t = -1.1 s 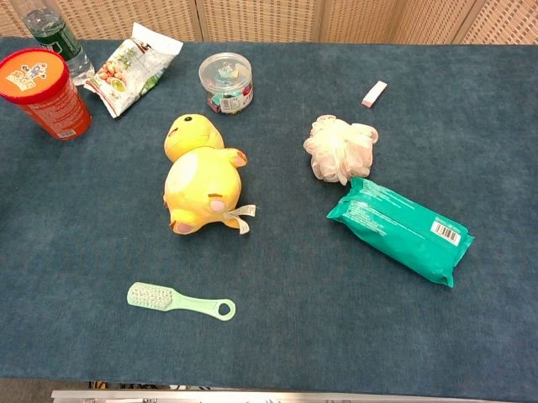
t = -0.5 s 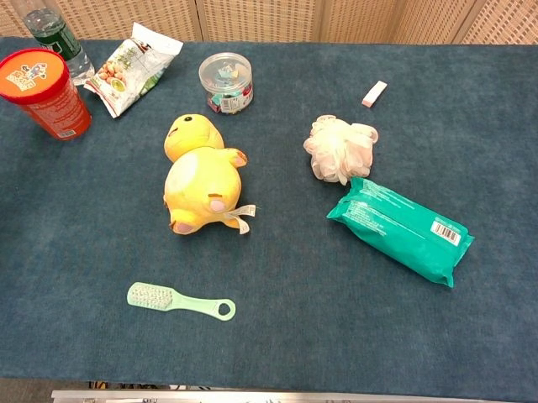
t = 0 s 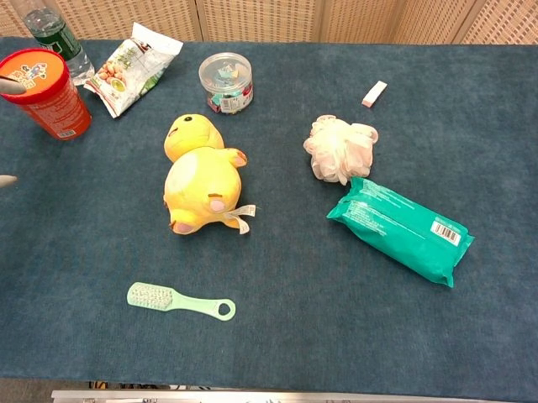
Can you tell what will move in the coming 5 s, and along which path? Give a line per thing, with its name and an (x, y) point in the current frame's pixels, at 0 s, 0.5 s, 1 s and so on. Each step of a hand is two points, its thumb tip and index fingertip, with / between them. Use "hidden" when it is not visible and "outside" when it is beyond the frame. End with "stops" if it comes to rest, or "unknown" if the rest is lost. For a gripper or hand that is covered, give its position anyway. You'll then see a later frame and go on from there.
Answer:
five-fingered robot hand: (16, 179)/(25, 89) (85, 158)/(103, 95) (140, 125)/(155, 91) (180, 119)/(188, 96) (204, 119)/(210, 108) (205, 121)/(212, 118) (202, 116)/(208, 111) (200, 120)/(206, 115) (194, 119)/(202, 115) (194, 119)/(201, 114) (186, 121)/(193, 116)

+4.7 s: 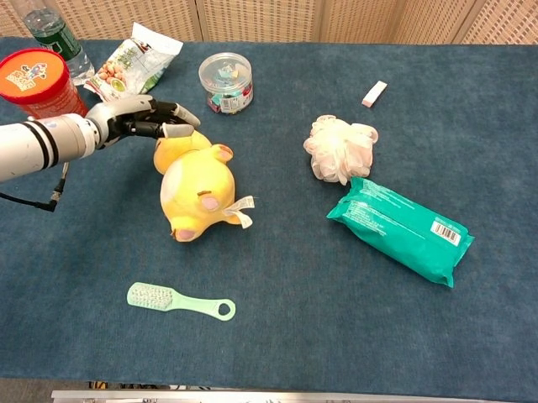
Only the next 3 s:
five-fingered robot hand: (192, 129)/(199, 123) (182, 116)/(188, 111) (185, 126)/(190, 120) (182, 123)/(188, 113) (148, 103)/(156, 72) (108, 96)/(114, 35) outside

